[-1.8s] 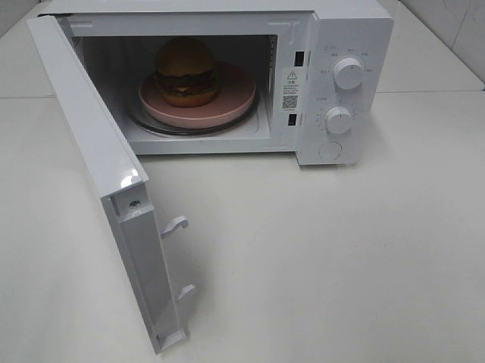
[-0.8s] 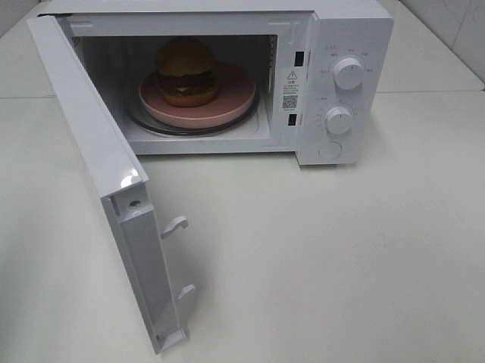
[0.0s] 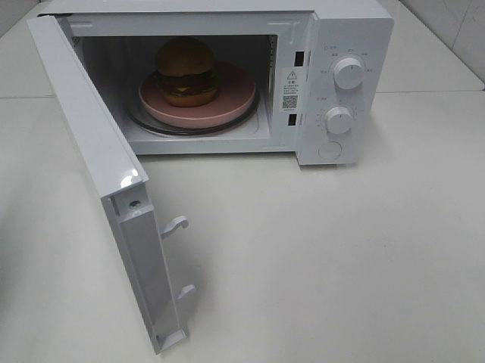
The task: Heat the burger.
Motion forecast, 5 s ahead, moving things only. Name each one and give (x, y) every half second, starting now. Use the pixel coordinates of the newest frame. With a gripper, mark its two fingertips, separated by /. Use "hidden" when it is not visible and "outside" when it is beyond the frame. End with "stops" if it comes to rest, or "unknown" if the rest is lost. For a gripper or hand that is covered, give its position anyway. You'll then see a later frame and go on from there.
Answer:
white microwave door: (108, 175) (108, 175) (108, 175) (116, 173) (156, 146) (170, 126) (177, 109) (182, 95) stops
left gripper: outside outside (17, 107)/(16, 140) (48, 103)/(46, 134) (90, 100)/(91, 129) (139, 97)/(146, 124) (190, 93)/(204, 119) (240, 89)/(260, 113) (276, 83)/(301, 107) (297, 76)/(327, 103) (264, 80)/(308, 108)

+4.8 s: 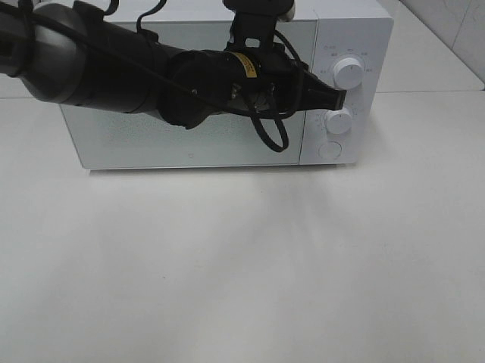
left gripper: (307, 70)/(343, 100) (200, 95)/(256, 119) (93, 119)/(169, 138) (0, 151)/(55, 171) outside outside outside outside outside outside outside

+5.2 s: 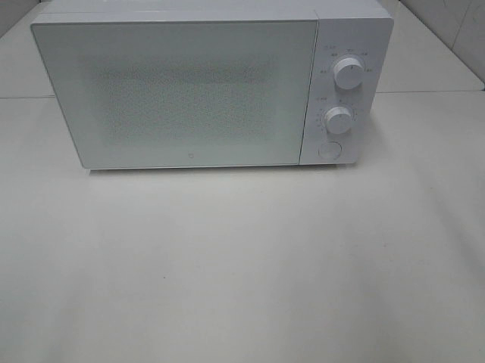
right gripper: outside (427, 61)/(460, 56) (387, 93)/(422, 89) (365, 109)/(398, 107) (345, 119)/(382, 118) (325, 130)/(365, 129) (320, 118)/(361, 119) (313, 121)/(360, 122) (311, 122)/(360, 122) (312, 121)/(360, 121) (319, 120)/(355, 121)

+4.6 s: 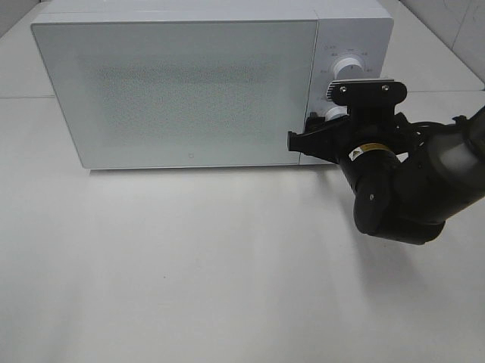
right gripper: (312, 120)/(360, 121) (320, 120)/(354, 121) (324, 117)/(352, 123) (330, 112)/(344, 130) (336, 108)/(337, 134) (338, 107)/(334, 135) (336, 107)/(334, 135) (325, 106)/(325, 143) (331, 89)/(335, 139) (319, 63)/(329, 95) (301, 85)/(323, 80)

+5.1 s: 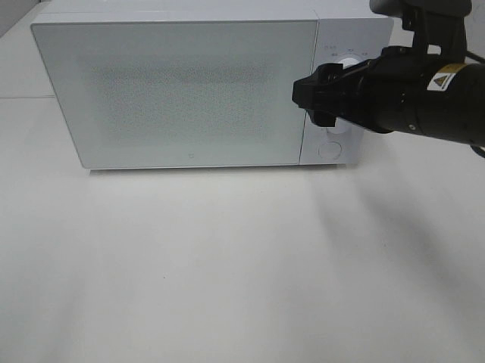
right gripper: (298, 92)/(322, 79) outside outside outside outside outside outside outside outside outside (456, 104)/(477, 76)

